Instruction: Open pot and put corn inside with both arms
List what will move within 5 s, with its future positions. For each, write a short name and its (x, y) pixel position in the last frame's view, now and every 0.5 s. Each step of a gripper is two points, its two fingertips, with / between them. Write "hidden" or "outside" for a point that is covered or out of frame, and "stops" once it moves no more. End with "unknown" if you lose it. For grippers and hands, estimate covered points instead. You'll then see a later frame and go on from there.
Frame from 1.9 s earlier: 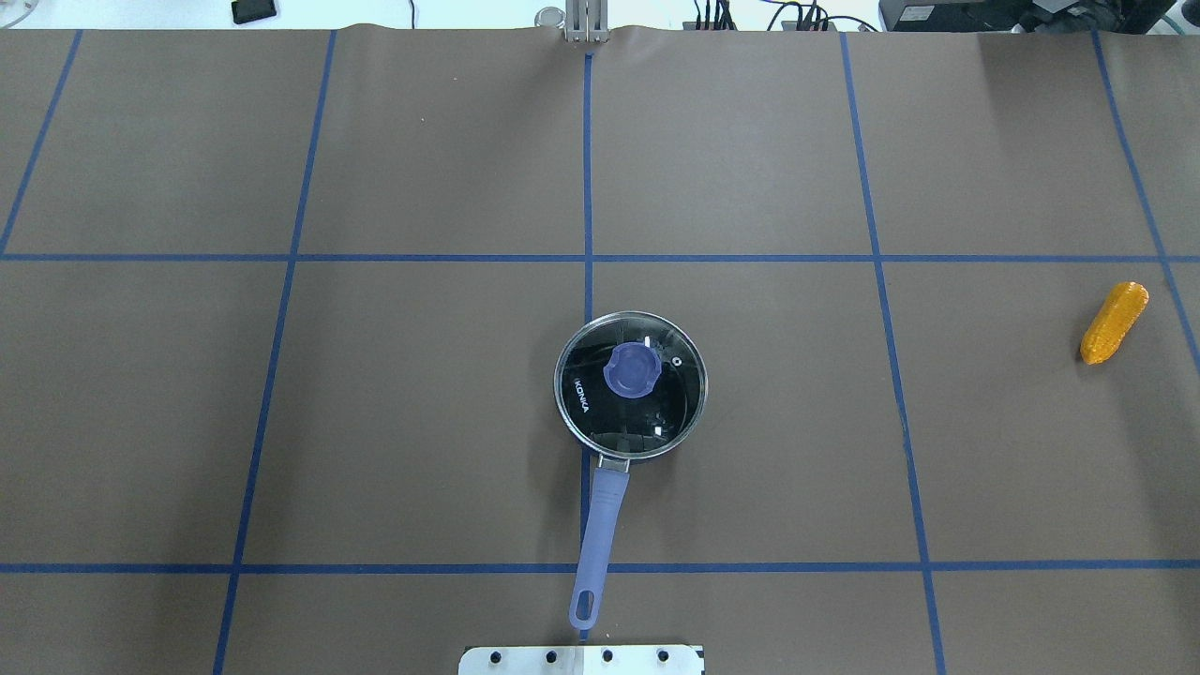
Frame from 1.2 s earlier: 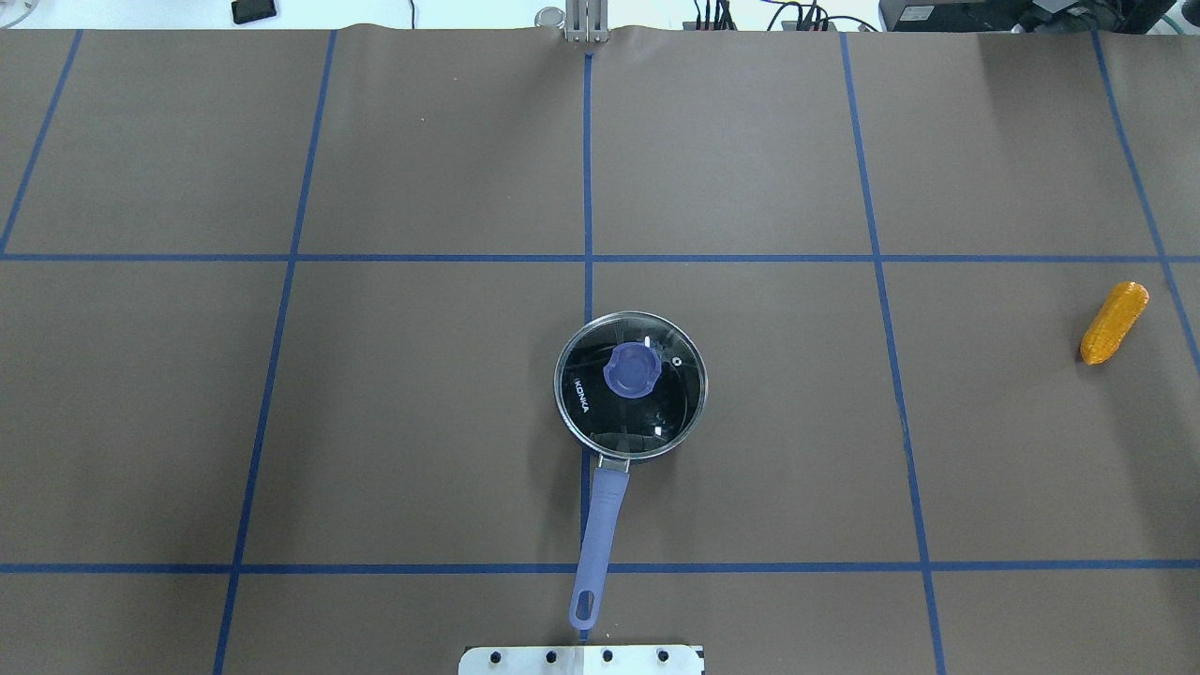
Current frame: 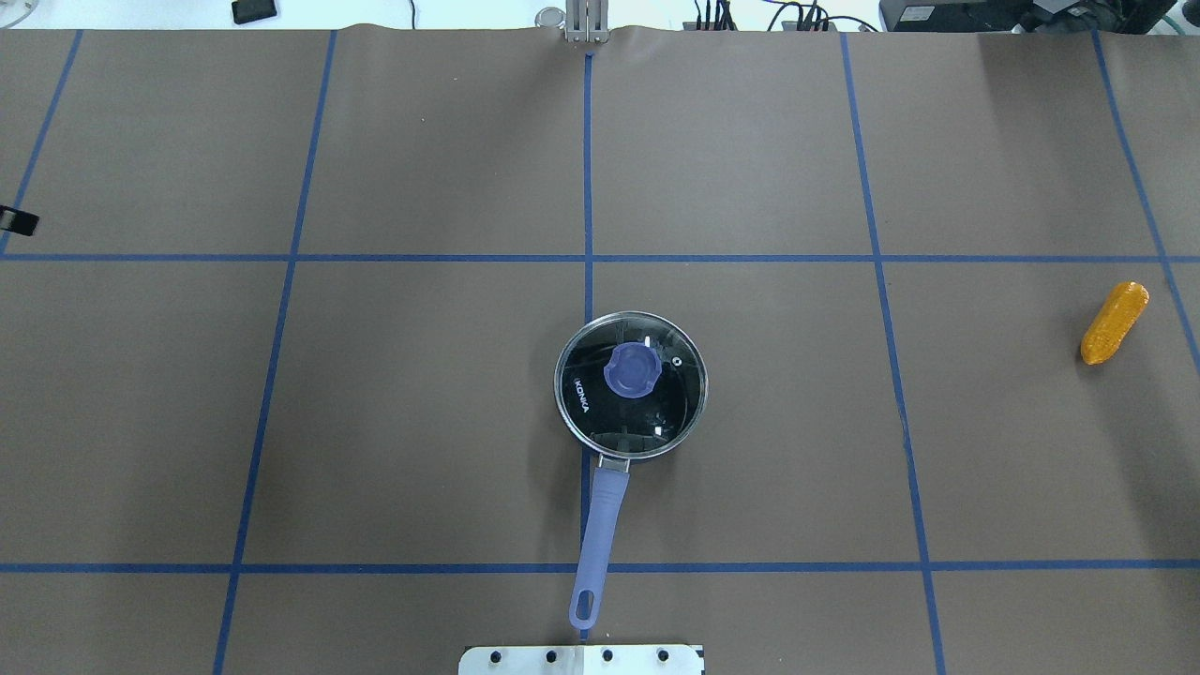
glass lid with blue knob: (630, 384) (630, 384) (630, 384) (630, 384) (630, 384) (630, 384) (630, 384) (630, 384) (632, 382) (589, 370) (439, 358)
robot's left gripper: (70, 202)/(135, 224) (322, 257)/(399, 257) (505, 355)/(587, 351) (574, 362)/(656, 360) (585, 363)/(665, 364) (588, 373)/(668, 375) (596, 367)/(675, 374) (595, 360)/(672, 371) (607, 359)/(660, 368) (598, 342)/(653, 351) (417, 328)/(468, 350)

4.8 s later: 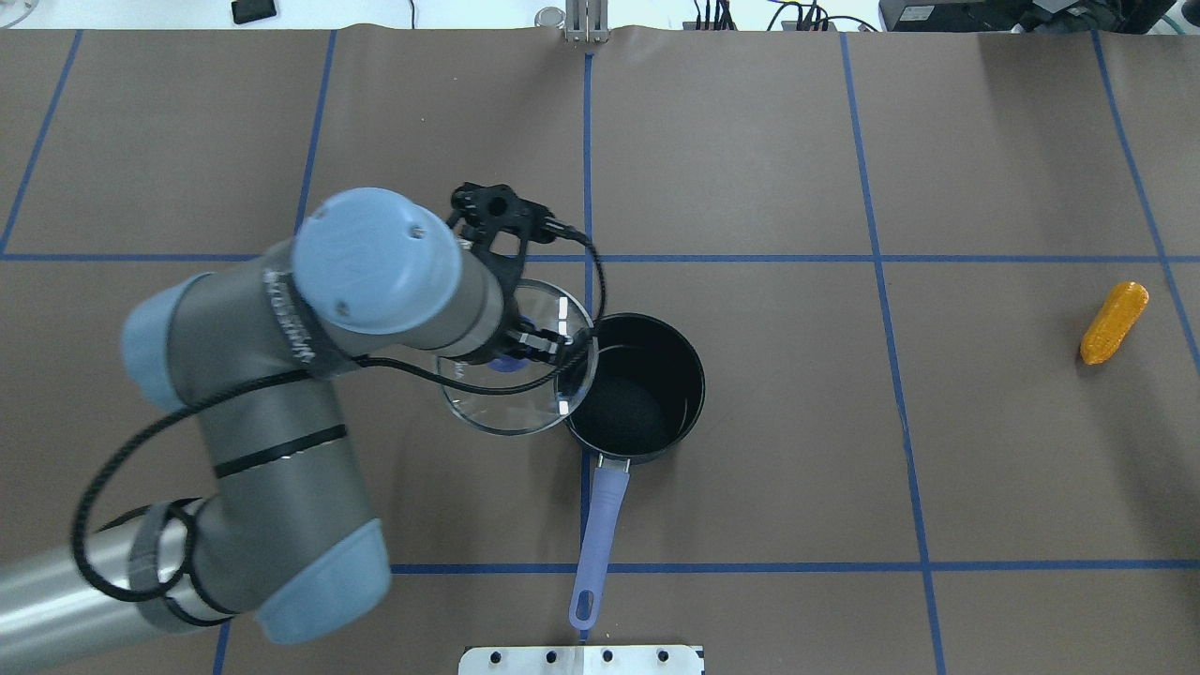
glass lid with blue knob: (518, 356) (288, 360) (171, 366) (111, 372) (52, 379) stops
robot's left gripper: (497, 330)/(550, 348) (260, 328)/(305, 357) (64, 334)/(95, 370) (8, 348)/(32, 383) (4, 349)/(31, 388) outside outside outside stops
robot's right gripper: outside outside outside outside outside outside outside outside (1141, 273)/outside (1089, 260)/(1150, 279) (1080, 271)/(1139, 288)

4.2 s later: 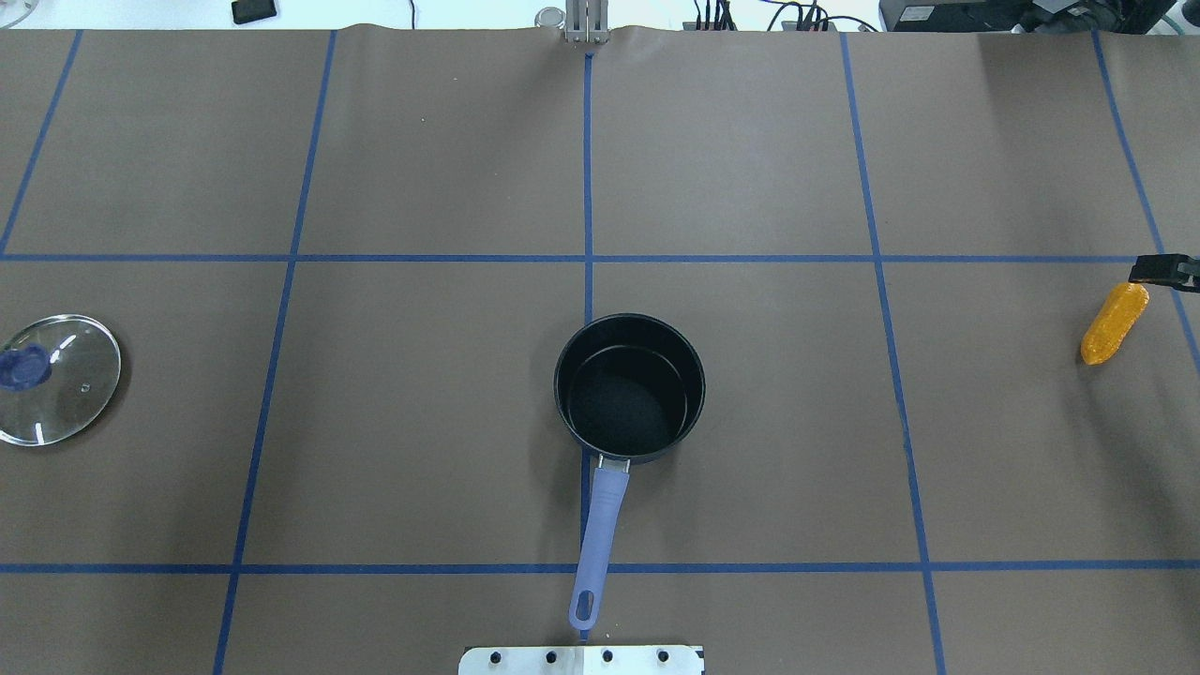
yellow corn cob: (1114, 323) (1114, 323) (1114, 323) (1114, 323) (1113, 323) (1112, 323) (1109, 322) (1084, 315) (1038, 300) (926, 306) (752, 351)
robot's right gripper: (1125, 273)/(1196, 288) (1080, 262)/(1140, 281) (1079, 272)/(1140, 289) (1077, 274)/(1138, 289) (1103, 293)/(1167, 306) (1083, 280)/(1146, 292) (1080, 288)/(1138, 299) (1065, 277)/(1093, 282) (987, 251)/(1014, 256) (839, 243)/(866, 252) (639, 314)/(668, 322)

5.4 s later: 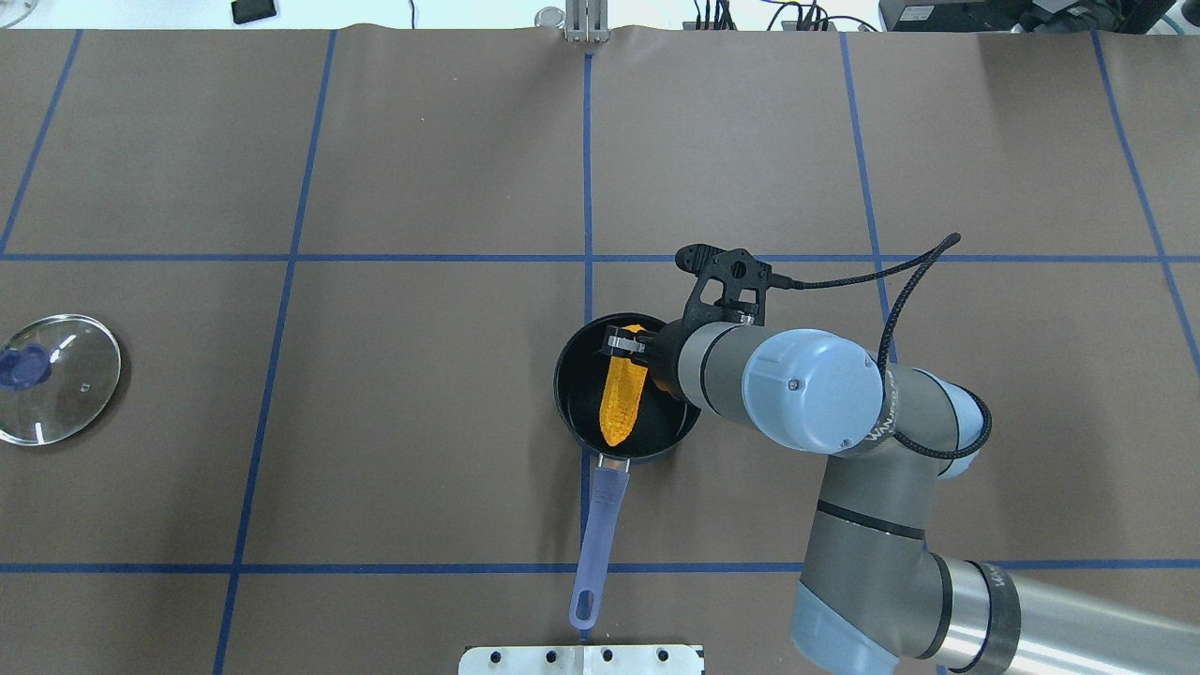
robot's right gripper: (613, 339)/(643, 346) (609, 321)/(673, 337) (720, 201)/(793, 218) (989, 129)/(1067, 125) outside outside outside outside outside outside outside

